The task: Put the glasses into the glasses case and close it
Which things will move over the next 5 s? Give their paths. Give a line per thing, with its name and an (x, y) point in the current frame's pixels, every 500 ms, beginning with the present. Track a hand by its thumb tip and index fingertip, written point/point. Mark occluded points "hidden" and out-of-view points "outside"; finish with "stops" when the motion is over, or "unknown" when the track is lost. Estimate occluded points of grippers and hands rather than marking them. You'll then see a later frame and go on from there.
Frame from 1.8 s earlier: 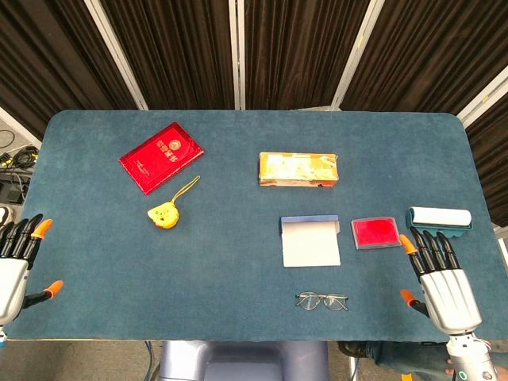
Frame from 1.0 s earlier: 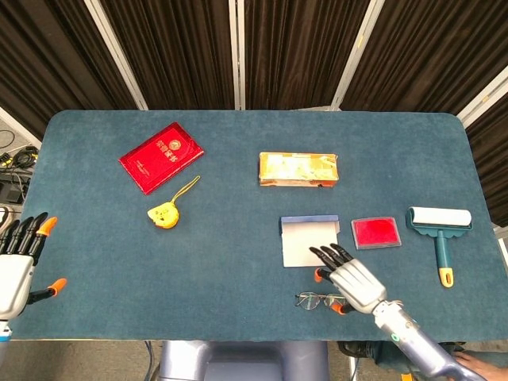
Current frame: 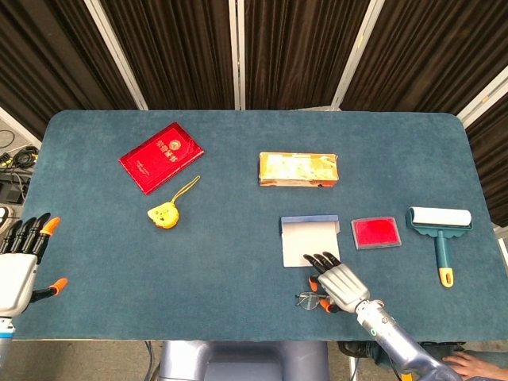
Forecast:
thin-framed glasses: (321, 301) (321, 301) (321, 301) (319, 288) (315, 258) (312, 238) (311, 230) (310, 229) (311, 228) stops
left robot hand: (67, 279)/(59, 217) (67, 279)/(59, 217) (67, 279)/(59, 217) (66, 278)/(58, 217) (63, 275)/(53, 214) (60, 272)/(48, 211) (58, 270)/(46, 209) (59, 270)/(47, 209) stops
right robot hand: (321, 301)/(314, 291) (322, 301)/(317, 294) (321, 300)/(319, 295) (318, 287)/(318, 284) (315, 259)/(314, 255) (313, 239)/(311, 236) (314, 234)/(307, 217) (314, 239)/(299, 195) (314, 237)/(297, 192) (317, 230)/(302, 183) (321, 241)/(303, 194)

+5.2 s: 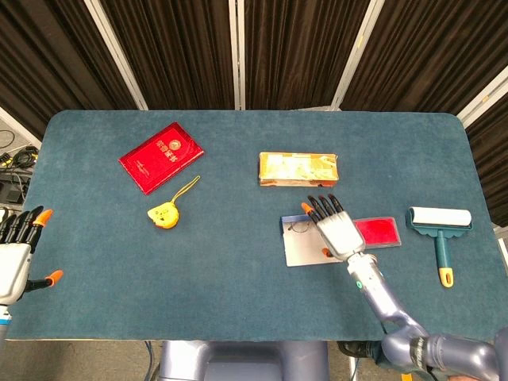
thin-framed glasses: (312, 225) (312, 225) (312, 225) (312, 225) (312, 224) (312, 223) (310, 217) (309, 209) (308, 204) (309, 219) (313, 257)
blue folding glasses case: (312, 239) (312, 239) (312, 239) (312, 239) (312, 238) (311, 237) (310, 230) (308, 220) (307, 211) (308, 224) (311, 259)
right robot hand: (323, 250)/(302, 204) (322, 265)/(300, 224) (316, 266)/(295, 232) (315, 266)/(294, 233) (314, 265)/(294, 234) (314, 264)/(298, 236) (312, 256)/(301, 233) (312, 244)/(302, 224) (311, 232)/(304, 215) (314, 239)/(308, 227) (321, 268)/(314, 259)

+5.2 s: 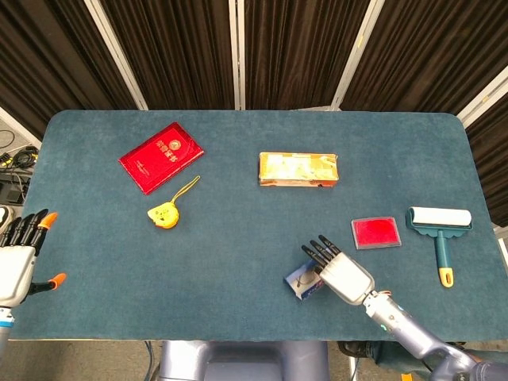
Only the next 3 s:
right robot hand: (324, 279)/(316, 271) (318, 287)/(306, 275) (311, 284)/(283, 253) (321, 284)/(295, 254) (315, 291)/(289, 267) (310, 290)/(286, 268) (307, 287)/(291, 271)

